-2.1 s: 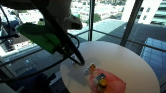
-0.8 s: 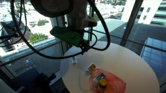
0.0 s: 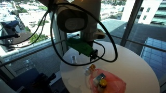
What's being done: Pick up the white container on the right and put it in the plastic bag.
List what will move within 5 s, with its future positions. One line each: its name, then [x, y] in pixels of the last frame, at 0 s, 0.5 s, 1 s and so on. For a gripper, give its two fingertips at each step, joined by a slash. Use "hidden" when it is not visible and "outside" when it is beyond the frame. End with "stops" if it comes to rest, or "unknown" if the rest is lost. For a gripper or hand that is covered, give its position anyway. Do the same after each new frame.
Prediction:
white bottle with orange label: [90, 69] [90, 69] [90, 69] [90, 69] [90, 69] [90, 69] [90, 69] [90, 69] [91, 67] [91, 61] [95, 64]
gripper: [90, 61]/[80, 55] [91, 61]/[81, 56] [96, 64]/[86, 58] [98, 66]/[88, 61] [96, 68]/[87, 63] [95, 69]/[86, 64] [94, 70]/[86, 65] [93, 70]/[88, 67] [94, 68]/[88, 65] [94, 61]/[88, 59] [96, 61]/[90, 58]

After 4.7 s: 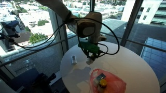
white bottle with orange label: [91, 60] [96, 66] [101, 72] [103, 81] [106, 86] [108, 87] [111, 89] hidden hidden hidden hidden
gripper: [94, 60]/[88, 58] [99, 64]/[93, 60] [105, 73]/[98, 68] [108, 83]/[101, 76] [110, 89]/[103, 79] [113, 88]/[106, 78] [117, 90]/[109, 81] outside/[108, 86] outside/[107, 91] outside outside/[106, 86]

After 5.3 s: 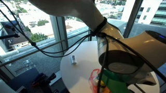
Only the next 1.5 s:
gripper: outside/[106, 82] [113, 81]/[101, 69] [105, 70]/[94, 61] [97, 60]/[87, 53]

